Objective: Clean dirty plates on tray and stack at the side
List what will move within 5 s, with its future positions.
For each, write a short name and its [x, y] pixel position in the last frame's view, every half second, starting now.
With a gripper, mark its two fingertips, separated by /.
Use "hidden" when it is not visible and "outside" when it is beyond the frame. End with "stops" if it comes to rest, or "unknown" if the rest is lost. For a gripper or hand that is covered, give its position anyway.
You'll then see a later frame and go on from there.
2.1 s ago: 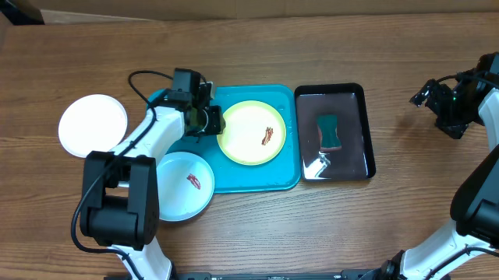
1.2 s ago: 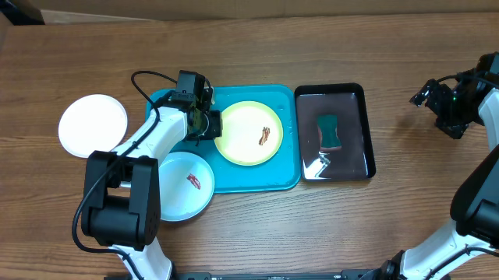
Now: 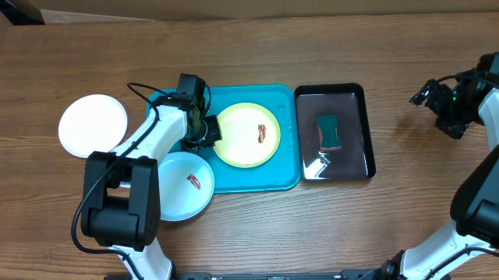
green and pink sponge: [328, 132] [328, 132] [328, 132] [328, 132] [328, 132] [329, 133] [329, 133] [329, 135] [332, 120] [334, 111] [335, 113]
robot's right gripper: [410, 102]/[437, 124] [413, 97]/[439, 119] [395, 93]/[407, 110] [348, 119]/[362, 129] [321, 136]/[343, 131] [318, 133]/[339, 130] [319, 134]/[336, 132] [325, 137]/[331, 136] [334, 121]/[334, 121] [339, 112]/[340, 112] [341, 118]/[342, 118]

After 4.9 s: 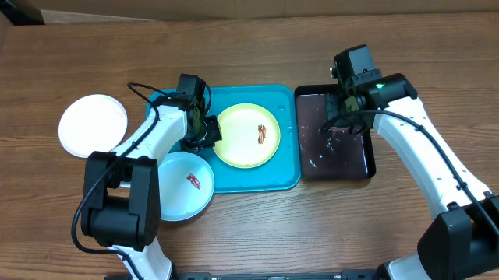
green and pink sponge: [334, 111] [336, 117] [337, 122] [336, 123] [336, 122] [309, 82] hidden hidden hidden hidden [252, 126]
robot's right gripper: [340, 114]/[341, 114] [341, 124]/[342, 124] [341, 124]/[341, 124] [341, 126]/[342, 126] [341, 124]/[342, 124] [302, 87]/[303, 87] [265, 113]/[265, 113] [265, 118]/[265, 118] [267, 121]/[267, 121] [265, 123]/[265, 123] [254, 130]/[254, 130]

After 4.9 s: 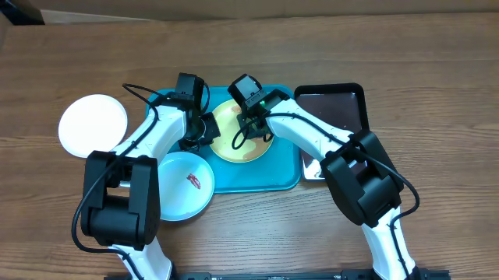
green and pink sponge: [253, 126] [248, 124] [257, 117] [248, 122] [240, 126] [237, 129] [239, 129] [244, 126] [260, 119] [313, 116] [339, 118]
robot's right gripper: [257, 128]/[257, 128] [235, 142]/[235, 142] [260, 121]/[260, 121] [268, 108]/[268, 108] [237, 128]/[237, 128] [237, 132]/[237, 132] [241, 132]/[241, 132] [251, 126]/[252, 126] [249, 122]/[249, 122] [316, 120]/[316, 120] [333, 120]/[350, 119]

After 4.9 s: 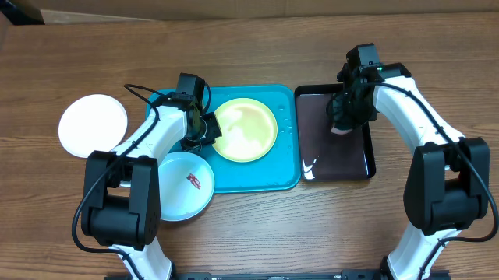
yellow plate: [244, 130] [244, 130] [244, 130] [244, 130] [247, 110] [247, 103] [255, 95] [292, 95] [317, 97] [321, 96] [302, 96]
robot's left gripper: [211, 140]/[212, 140] [205, 142]/[218, 138] [206, 141]/[219, 136] [212, 139]/[213, 139] [220, 120]/[220, 120] [220, 111]/[220, 111] [212, 93]/[212, 93] [256, 83]/[256, 83] [293, 88]/[293, 88] [301, 90]/[301, 90] [301, 89]/[301, 89]
robot's right gripper: [339, 119]/[342, 119] [333, 113]/[359, 113] [366, 97]/[401, 106] stops

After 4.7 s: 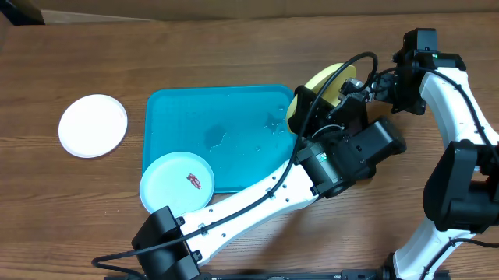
yellow plate: [322, 96] [289, 96] [257, 96] [206, 98] [92, 111] [93, 124] stops
robot's left gripper: [301, 89]/[301, 89] [301, 89]/[301, 89] [268, 72]/[269, 73] [156, 91]/[156, 91] [66, 140]/[66, 140] [67, 156]/[81, 131] [104, 151]/[117, 133] [142, 183]/[163, 172] [133, 210]/[149, 197] [144, 212]/[149, 207] [157, 202]/[157, 202]

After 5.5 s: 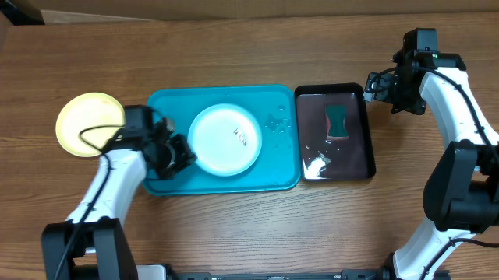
light blue plate: [225, 140] [236, 140] [244, 139] stops
robot's left gripper: [194, 158]/[194, 158] [212, 152]/[213, 152] [212, 155]/[215, 153] stops
robot's right gripper: [366, 97]/[401, 106] [366, 97]/[401, 106] [366, 97]/[401, 106] [364, 94]/[399, 103] [343, 100]/[363, 107] [317, 122]/[345, 118] [323, 135]/[350, 132] [325, 134]/[345, 132] [329, 128]/[338, 127] [319, 121]/[342, 119] [315, 117]/[344, 114]

